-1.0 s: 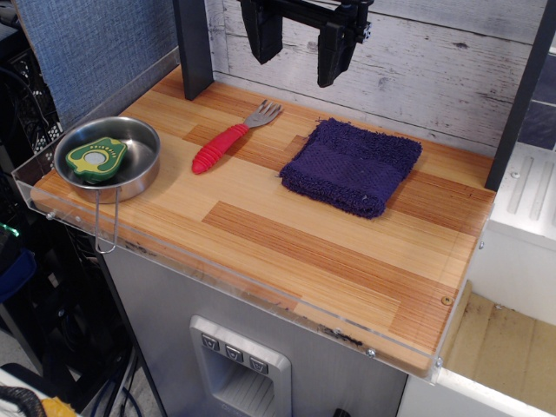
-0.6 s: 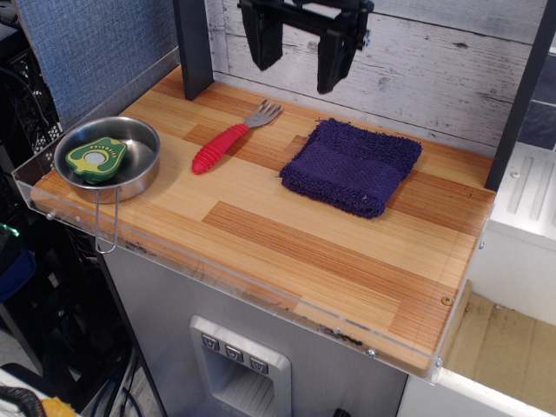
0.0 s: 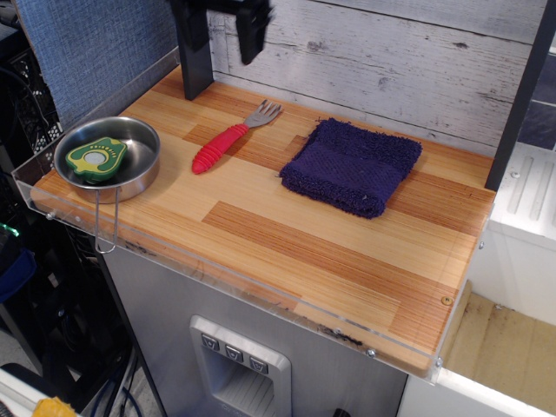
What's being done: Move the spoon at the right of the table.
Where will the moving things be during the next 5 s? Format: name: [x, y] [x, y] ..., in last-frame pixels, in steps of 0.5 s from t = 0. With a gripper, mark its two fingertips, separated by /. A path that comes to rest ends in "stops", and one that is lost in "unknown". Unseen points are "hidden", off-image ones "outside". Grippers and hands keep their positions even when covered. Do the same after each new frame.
fork with red handle: [235, 137] [235, 137] [235, 137] [235, 137] [235, 138] [263, 137] [310, 134] [357, 147] [403, 222] [425, 240] [432, 247]
black robot gripper: [195, 49]/[247, 63] [179, 97]/[226, 110] [186, 126]/[232, 139] [185, 145]/[230, 159] [195, 153]/[226, 164] [229, 154]/[258, 164] [277, 153]/[312, 163] [324, 169]/[364, 179] [368, 252]/[409, 263] [388, 268]/[426, 282] [378, 258]/[440, 279]

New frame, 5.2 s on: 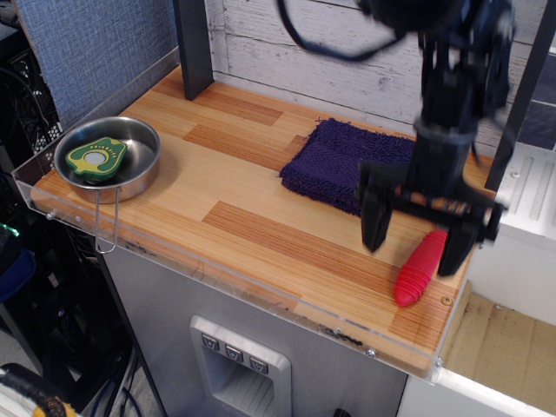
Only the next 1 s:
black robot gripper: [372, 251]/[446, 275] [339, 191]/[411, 215] [305, 132]/[377, 154]

